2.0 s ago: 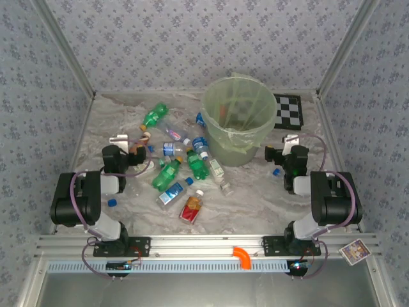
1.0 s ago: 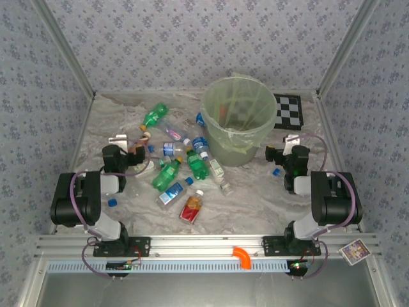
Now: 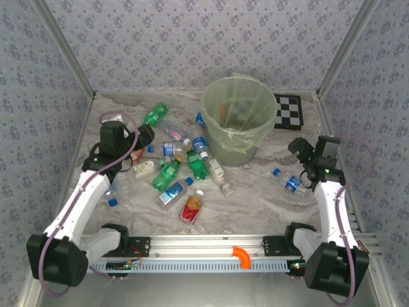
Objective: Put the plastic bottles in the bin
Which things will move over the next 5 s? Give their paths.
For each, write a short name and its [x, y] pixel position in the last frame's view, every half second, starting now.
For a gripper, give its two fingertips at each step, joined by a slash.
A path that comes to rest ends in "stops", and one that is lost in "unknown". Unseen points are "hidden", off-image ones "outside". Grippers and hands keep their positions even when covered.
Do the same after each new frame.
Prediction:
clear Pepsi bottle with blue cap: [291, 183] [291, 182] [284, 178] [273, 173] [270, 174] [268, 175] [273, 166] [288, 142] [270, 100] [249, 96] [235, 125]
robot's left gripper: [127, 140]/[147, 130] [138, 148]/[158, 141] [141, 149]/[162, 143] [142, 150]/[163, 143] [145, 149]/[166, 144] [147, 148]/[169, 143] [146, 148]/[168, 143] [143, 146]/[165, 141] stops
robot's right gripper: [296, 145]/[312, 162] [301, 171]/[316, 191] [293, 170]/[305, 189] [273, 167]/[290, 184] [272, 160]/[287, 171] [262, 166]/[277, 173] [262, 169]/[271, 174] [282, 140]/[292, 146] [267, 92]/[279, 96] [244, 88]/[256, 90] [236, 90]/[260, 95]

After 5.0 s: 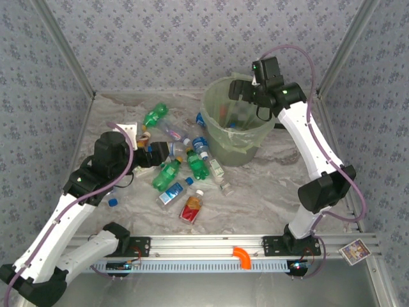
bottle with red and gold label: [192, 207] [192, 207] [192, 207] [192, 207] [193, 207] [194, 206] [191, 192] [193, 167] [206, 147] [220, 127] [227, 122]
robot's left gripper: [142, 145]/[165, 144] [151, 156]/[174, 157] [165, 179]/[187, 184] [176, 198]/[193, 204] [186, 204]/[202, 210] [188, 205]/[202, 211] [185, 196]/[197, 200] [183, 149]/[196, 153] [218, 98]/[231, 101] [224, 97]/[244, 102] [201, 109]/[226, 115]
robot's right gripper: [236, 91]/[260, 95] [257, 110]/[283, 116] [271, 148]/[295, 156] [270, 165]/[293, 174] [272, 167]/[295, 176] [273, 168]/[296, 176] [273, 168]/[296, 177] [274, 169]/[297, 177] [276, 168]/[299, 176] [277, 168]/[300, 176] [273, 167]/[296, 174]

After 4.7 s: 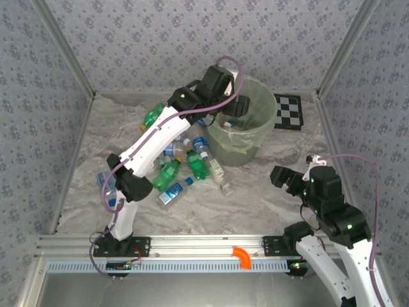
bottle with red and gold label: [225, 119] [228, 124] [230, 129] [230, 129] [230, 129] [230, 129] [230, 129] [230, 129] [230, 129] [230, 129] hidden
square water bottle with blue label: [174, 193] [174, 193] [174, 193] [174, 193] [174, 193] [174, 193] [175, 182] [194, 120] [236, 83] [237, 111] [235, 124]
robot's left gripper: [221, 98]/[243, 103] [182, 125]/[208, 130] [156, 177]/[179, 180] [162, 187]/[182, 190] [163, 198]/[181, 201] [166, 200]/[179, 203] [170, 189]/[181, 191] [187, 131]/[199, 133] [227, 94]/[239, 97] [226, 104]/[247, 109] [194, 115]/[218, 121]
robot's right gripper: [276, 169]/[299, 176] [270, 166]/[292, 172] [263, 165]/[283, 170] [256, 167]/[276, 170] [255, 167]/[276, 170] [255, 167]/[276, 170] [256, 167]/[276, 170] [258, 168]/[278, 170] [262, 167]/[282, 170] [262, 168]/[283, 171] [243, 173]/[264, 171]

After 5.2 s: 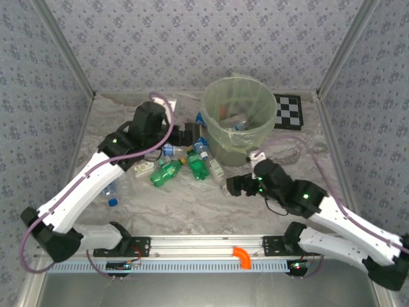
clear bottle with white label: [220, 177] [219, 177] [218, 177] [216, 178] [214, 179] [216, 161] [219, 137] [242, 104] [243, 106] hidden [235, 122]
robot's left gripper: [172, 125]/[196, 128] [157, 132]/[181, 132] [148, 152]/[171, 148] [144, 152]/[167, 149] [144, 153]/[167, 150] [143, 152]/[165, 150] [141, 152]/[163, 150] [142, 153]/[165, 152] [143, 153]/[165, 153] [143, 154]/[165, 154] [137, 159]/[161, 156]
robot's right gripper: [230, 179]/[252, 173] [218, 185]/[236, 176] [216, 189]/[229, 182] [217, 188]/[228, 182] [219, 190]/[226, 186] [217, 187]/[225, 182] [222, 156]/[231, 150] [247, 114]/[257, 111] [242, 112]/[255, 109] [228, 116]/[255, 109] [207, 137]/[233, 124]

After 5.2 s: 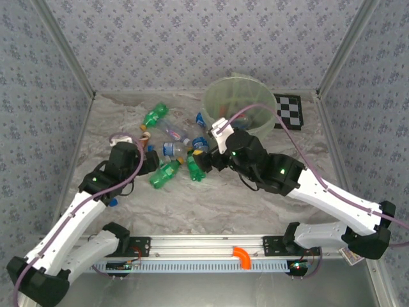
clear unlabelled bottle with white cap: [125, 182] [125, 182] [125, 182] [125, 181] [125, 180] [127, 177] [129, 175] [129, 175] [136, 162] [151, 146] [178, 148]
robot's left gripper: [127, 162]/[151, 155] [109, 180]/[128, 165] [115, 183]/[130, 169] [115, 187]/[128, 176] [116, 189]/[129, 178] [120, 190]/[133, 180] [121, 191]/[134, 180] [124, 192]/[136, 182] [123, 182]/[133, 174] [148, 153]/[160, 151] [171, 155]/[183, 160]
robot's right gripper: [198, 150]/[222, 134] [202, 160]/[225, 143] [209, 159]/[232, 143] [209, 158]/[232, 143] [208, 159]/[231, 143] [204, 159]/[228, 143] [204, 159]/[228, 144] [204, 159]/[228, 144] [205, 158]/[229, 143] [214, 145]/[237, 133] [202, 126]/[215, 121]

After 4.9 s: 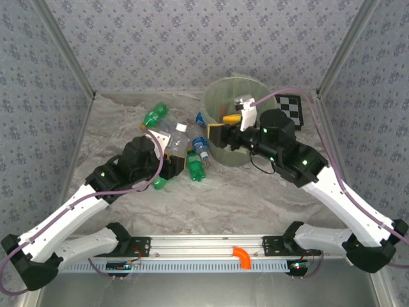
clear unlabelled bottle with white cap: [177, 147] [180, 150] [183, 151] [187, 150] [218, 127] [245, 104] [239, 121] [236, 127] stops
round water bottle with blue cap: hidden hidden hidden hidden hidden hidden hidden [105, 187] [105, 187] [105, 187] [118, 178]
robot's left gripper: [170, 154]/[182, 158] [173, 156]/[185, 162] [177, 158]/[188, 164] [174, 155]/[191, 165] [152, 148]/[176, 157] [139, 151]/[165, 154] [132, 157]/[158, 155] [120, 166]/[144, 157] [101, 178]/[119, 161] [95, 190]/[109, 170] [106, 189]/[119, 170]
robot's right gripper: [209, 126]/[224, 120] [188, 131]/[198, 128] [180, 133]/[189, 130] [184, 130]/[188, 128] [232, 98]/[238, 98] [257, 76]/[264, 78] [226, 94]/[243, 95] [225, 96]/[249, 95] [229, 107]/[253, 103] [227, 116]/[250, 111] [227, 119]/[250, 113]

